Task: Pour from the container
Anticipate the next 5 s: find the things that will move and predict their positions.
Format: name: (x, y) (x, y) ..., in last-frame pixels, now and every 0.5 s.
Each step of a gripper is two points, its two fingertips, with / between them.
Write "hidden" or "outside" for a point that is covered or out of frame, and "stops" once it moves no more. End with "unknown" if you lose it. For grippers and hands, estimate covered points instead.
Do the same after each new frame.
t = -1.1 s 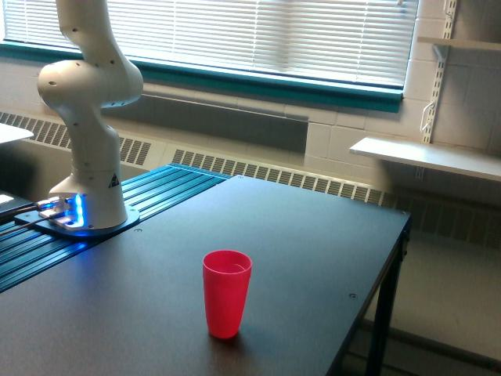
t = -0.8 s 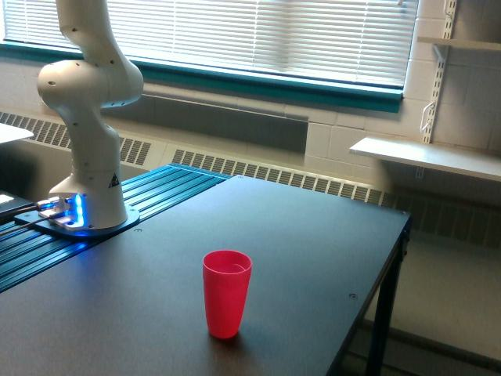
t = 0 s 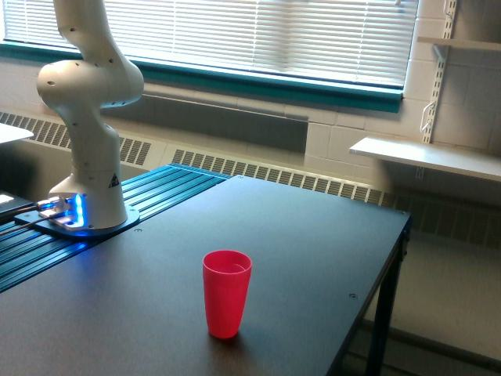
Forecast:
clear plastic cup: hidden (280, 13) (252, 41) (230, 101) (221, 144) (223, 183) (221, 198) (218, 203) (216, 206) (220, 208) (231, 209)
foil-wrapped candies: hidden (272, 29) (241, 59) (224, 109) (214, 154) (216, 189) (213, 199) (212, 202) (213, 202) (219, 202) (231, 203)
gripper: outside (280, 4)/(284, 5) (246, 41)/(251, 42) (222, 104)/(227, 104) (214, 153)/(219, 153) (218, 182)/(223, 182) (216, 194)/(221, 194) (212, 208)/(216, 208) (210, 203)/(215, 204) (219, 199)/(223, 199) (229, 201)/(233, 201)

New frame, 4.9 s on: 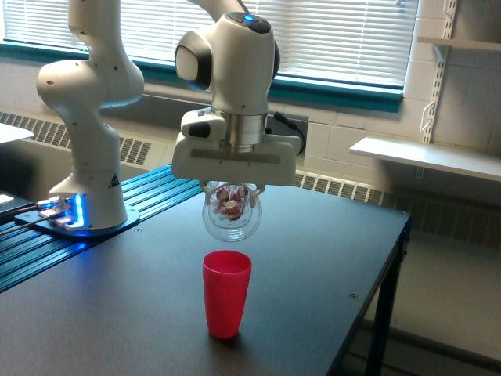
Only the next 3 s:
clear plastic cup: (232, 209) (227, 209) (224, 207) (224, 207) (225, 206) (224, 204) (221, 205)
foil-wrapped candies: (231, 203) (229, 204) (227, 203) (226, 200) (227, 199) (227, 199) (221, 211)

